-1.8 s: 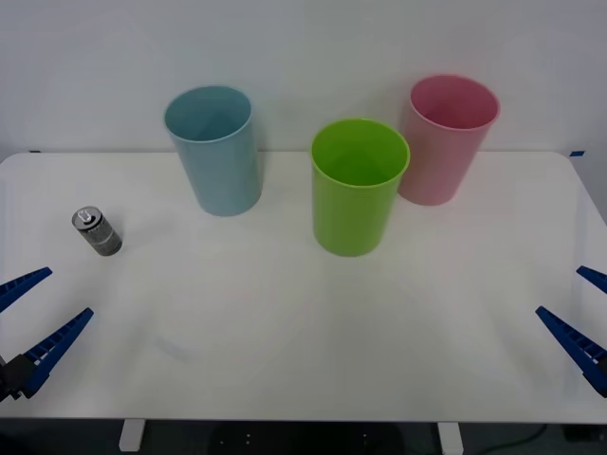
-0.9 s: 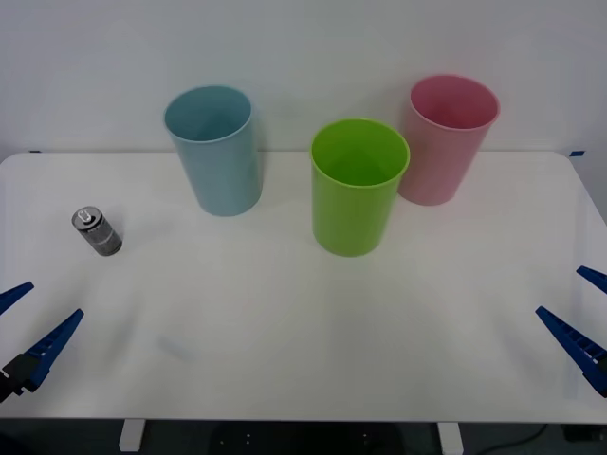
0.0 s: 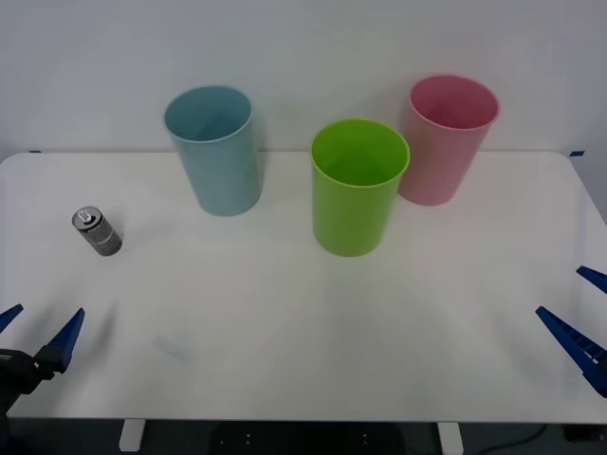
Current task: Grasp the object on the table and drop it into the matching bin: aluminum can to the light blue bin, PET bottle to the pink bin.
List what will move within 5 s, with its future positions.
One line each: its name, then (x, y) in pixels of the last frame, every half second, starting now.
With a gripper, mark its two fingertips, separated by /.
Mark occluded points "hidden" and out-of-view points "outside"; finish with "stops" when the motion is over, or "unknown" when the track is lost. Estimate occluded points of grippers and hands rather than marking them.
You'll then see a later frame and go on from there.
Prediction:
robot's left gripper: (77, 311)/(20, 309) (84, 303)/(31, 309) (99, 287)/(47, 294) (113, 267)/(62, 275) (112, 253)/(60, 263) (120, 241)/(69, 250) (126, 229)/(77, 238) (127, 221)/(78, 230) (125, 222)/(82, 230) (106, 226)/(101, 227) (105, 225)/(102, 225)

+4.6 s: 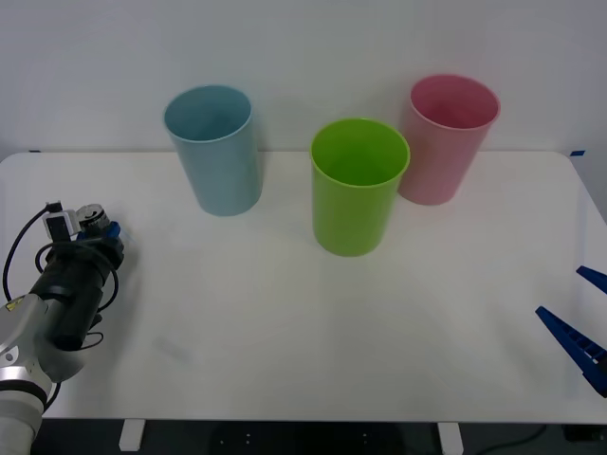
silver aluminum can: (100, 228) (95, 218) (91, 207) (86, 194) (81, 154) (107, 106) (153, 77) (182, 65) (192, 61) (197, 81) hidden
robot's left gripper: (105, 226)/(102, 226) (104, 224)/(101, 224) (97, 214)/(94, 214) (94, 185)/(91, 185) (90, 141)/(87, 142) (116, 95)/(113, 95) (162, 69)/(159, 69) (195, 57)/(192, 57) (198, 54)/(194, 54) (205, 56)/(188, 54) (225, 64)/(169, 57)

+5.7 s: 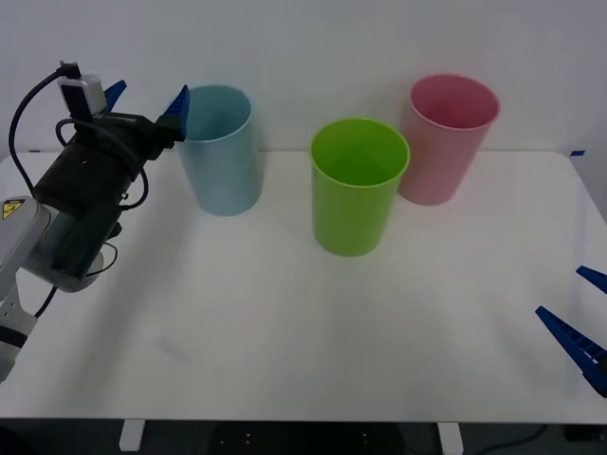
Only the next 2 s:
robot's left gripper: (180, 90)/(123, 86) (120, 124)/(63, 117) (64, 184)/(12, 167) (21, 250)/outside (30, 306)/outside

